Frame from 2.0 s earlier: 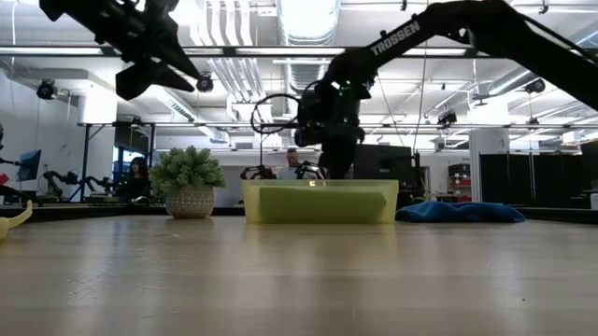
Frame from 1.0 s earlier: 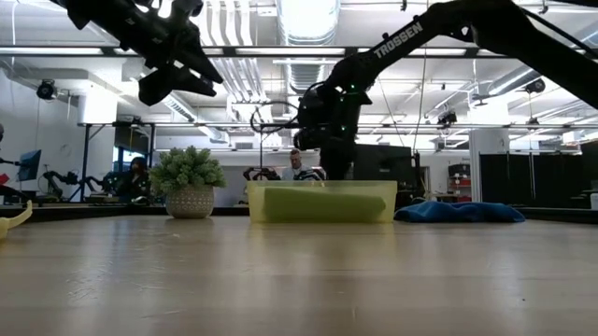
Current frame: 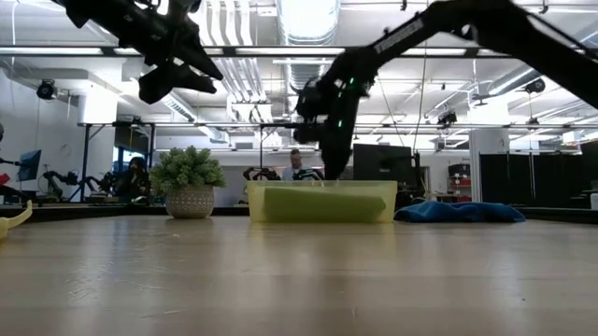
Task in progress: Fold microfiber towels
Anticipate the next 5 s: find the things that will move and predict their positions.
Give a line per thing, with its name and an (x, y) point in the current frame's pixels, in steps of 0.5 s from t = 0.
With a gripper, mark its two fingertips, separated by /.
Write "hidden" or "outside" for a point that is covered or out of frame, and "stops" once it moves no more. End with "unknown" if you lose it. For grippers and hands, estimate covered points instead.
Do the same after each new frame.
blue microfiber towel: (459, 213) (459, 213) (459, 213) (459, 213) (459, 213) (459, 213) (451, 212) (435, 201) (429, 126) (396, 63) (349, 27)
robot's left gripper: (217, 89)/(222, 79) (218, 84)/(223, 72) (244, 27)/(246, 14) outside outside outside outside outside outside outside outside
robot's right gripper: (327, 188)/(327, 188) (385, 109)/(385, 109) (451, 146)/(452, 147) (477, 185)/(501, 191) (469, 205)/(480, 208) (490, 195)/(501, 197) (466, 211)/(483, 214) (431, 188)/(432, 188) (412, 59)/(412, 59) outside outside

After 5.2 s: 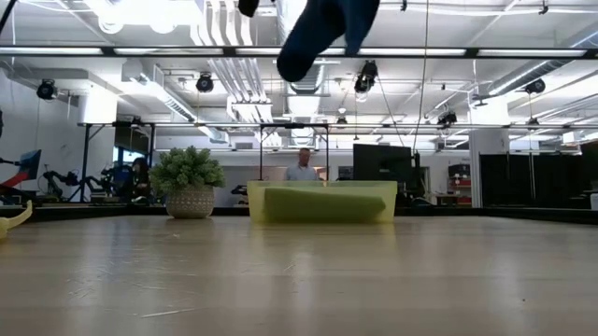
blue microfiber towel: (332, 9) (340, 10) (345, 12) (339, 14) (332, 25) (313, 43) (289, 62) (270, 80) (252, 85) (244, 91) (231, 87)

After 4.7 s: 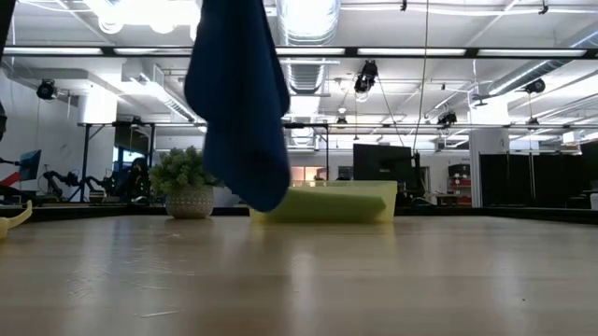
blue microfiber towel: (241, 95) (224, 82) (249, 82) (253, 76) (257, 70) (281, 71) (331, 70) (370, 70) (308, 61) (348, 186) (339, 238)
robot's left gripper: outside outside outside outside outside outside outside outside outside (107, 67)/(107, 67) (204, 167)/(204, 167)
robot's right gripper: outside outside (236, 22)/(242, 29) (248, 64)/(252, 69) (268, 72)/(268, 72) (358, 42)/(358, 42) (413, 8)/(413, 8) outside outside (552, 11)/(552, 11) (454, 157)/(454, 157)

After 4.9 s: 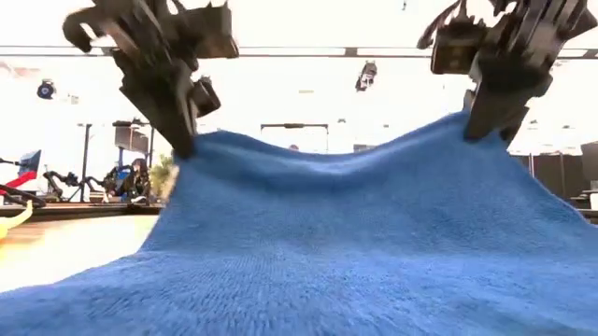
blue microfiber towel: (336, 238) (347, 239) (358, 239) (364, 240) (364, 240) (364, 240) (364, 241) (366, 242) (377, 231) (390, 218) (404, 205)
robot's left gripper: (192, 156)/(192, 156) (236, 190)/(236, 190) (233, 197)/(235, 196) (229, 143)/(223, 131) (203, 182)/(174, 181) (200, 241)/(174, 251) (180, 279)/(158, 291) (156, 307)/(156, 307) (170, 262)/(170, 262) (197, 165)/(197, 165) (229, 160)/(229, 160)
robot's right gripper: (466, 142)/(466, 142) (428, 180)/(428, 180) (418, 181)/(420, 185) (473, 131)/(461, 145) (559, 167)/(523, 173) (567, 217)/(526, 217) (576, 204)/(533, 207) (595, 273)/(548, 265) outside outside outside

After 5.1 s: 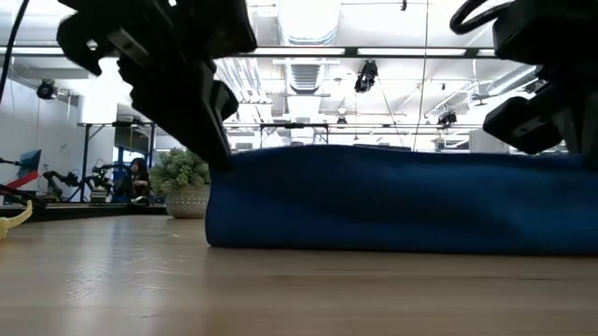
blue microfiber towel: (406, 203) (399, 214) (391, 218) (387, 220) (386, 220) (385, 221) (385, 224) (386, 227) (352, 243) (335, 250) (328, 250)
robot's left gripper: (225, 168)/(225, 168) (240, 176)/(240, 176) (253, 177)/(253, 177) (259, 176)/(259, 176) (260, 179)/(260, 179) (259, 188)/(259, 188) (262, 182)/(265, 184) (263, 225)/(263, 225) (219, 239)/(219, 239) (359, 107)/(359, 107) (425, 214)/(425, 214)
robot's right gripper: (592, 171)/(592, 171) (536, 188)/(536, 188) (504, 200)/(503, 200) (479, 204)/(479, 204) (475, 211)/(474, 211) (470, 215)/(470, 215) (456, 195)/(453, 197) (449, 124)/(448, 133) (469, 123)/(469, 126) (464, 83)/(462, 87) outside/(451, 4)

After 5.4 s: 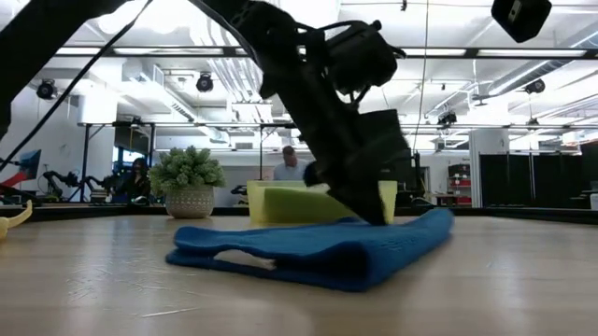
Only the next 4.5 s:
robot's left gripper: (374, 230)/(374, 230) (308, 196)/(308, 196) (244, 101)/(244, 101) (128, 86)/(117, 85) (177, 194)/(83, 212) (236, 233)/(175, 253) (231, 232)/(164, 253) (188, 287)/(132, 302) outside (218, 267)/(217, 267)
robot's right gripper: outside outside outside outside (382, 28)/(383, 32) (385, 29)/(386, 34) (385, 29)/(387, 34) (386, 30)/(387, 35) (387, 33)/(389, 38) (392, 29)/(393, 35)

